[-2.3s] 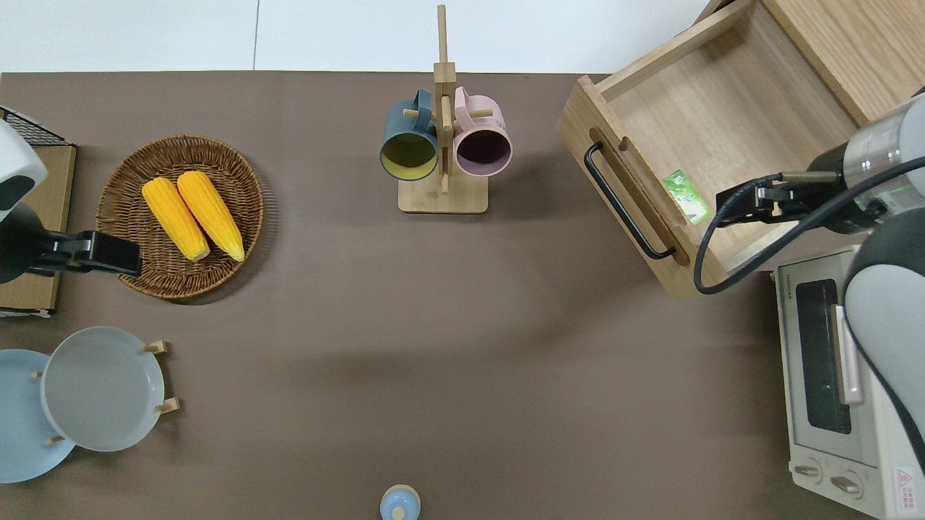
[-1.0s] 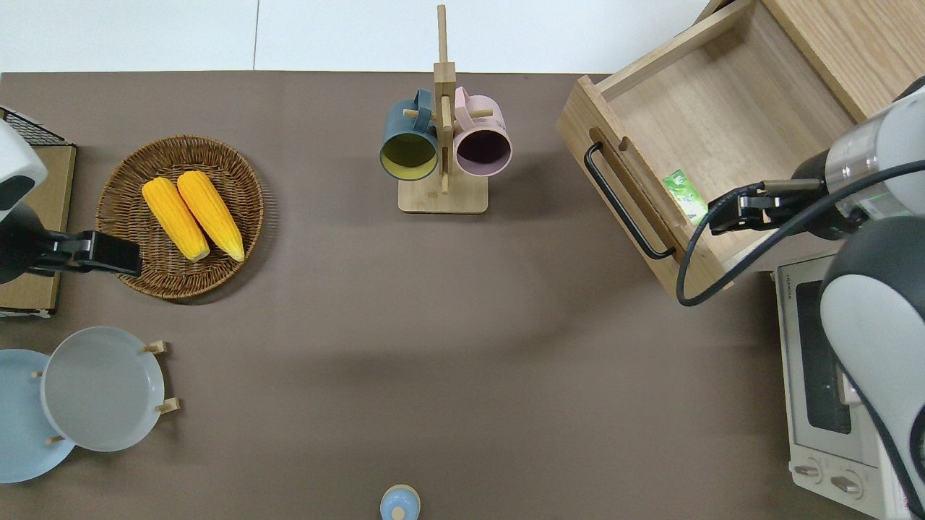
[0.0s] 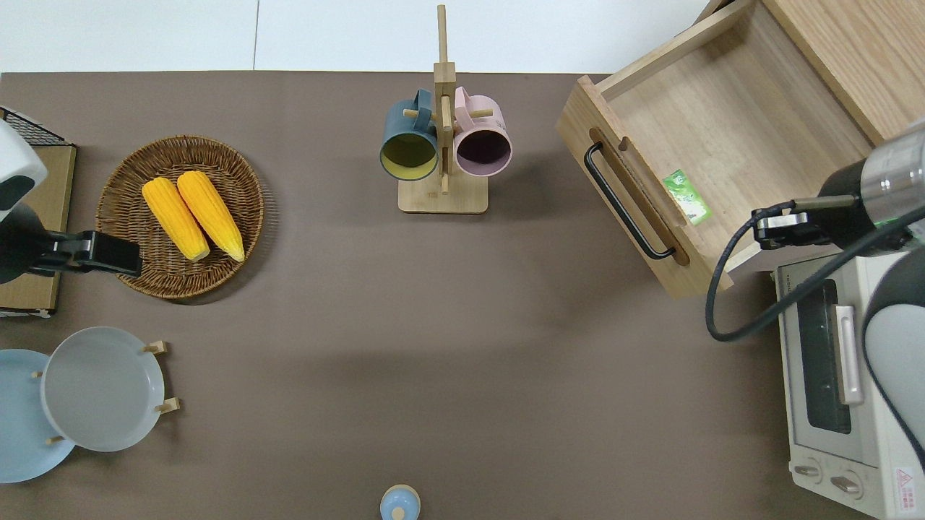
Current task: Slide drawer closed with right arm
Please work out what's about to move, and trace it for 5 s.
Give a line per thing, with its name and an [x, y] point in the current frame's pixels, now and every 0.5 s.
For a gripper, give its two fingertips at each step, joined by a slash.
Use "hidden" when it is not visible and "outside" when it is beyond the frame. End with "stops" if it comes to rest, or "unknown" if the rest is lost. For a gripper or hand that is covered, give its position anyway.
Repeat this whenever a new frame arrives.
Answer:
wooden drawer with black handle: [718, 146] [718, 146] [718, 146] [718, 146] [718, 146] [718, 146] [718, 146] [720, 145] [746, 129] [777, 109] [808, 91]
right gripper: [756, 221]/[759, 240] [759, 243]/[761, 260] [665, 262]/[664, 280] [601, 252]/[596, 269] [597, 236]/[597, 251] [593, 221]/[598, 232] [616, 204]/[623, 215] [642, 186]/[649, 198] [671, 166]/[679, 178] [709, 143]/[716, 155] [747, 123]/[754, 134]

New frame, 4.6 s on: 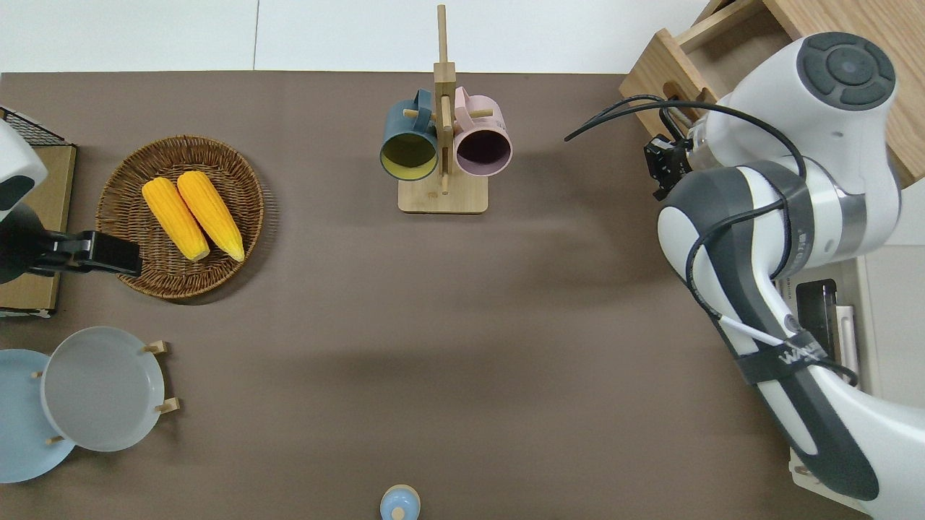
wooden drawer with black handle: [783, 105] [813, 87] [831, 77] [841, 70] stops
right gripper: [717, 139]/[724, 150] [753, 119]/[761, 131] [781, 107]/[788, 118] [792, 100]/[799, 112] [799, 97]/[807, 108] [801, 98]/[808, 110] [770, 114]/[777, 125] [738, 130]/[744, 142] [708, 162]/[713, 176] [700, 196]/[703, 213] [696, 208]/[699, 225]

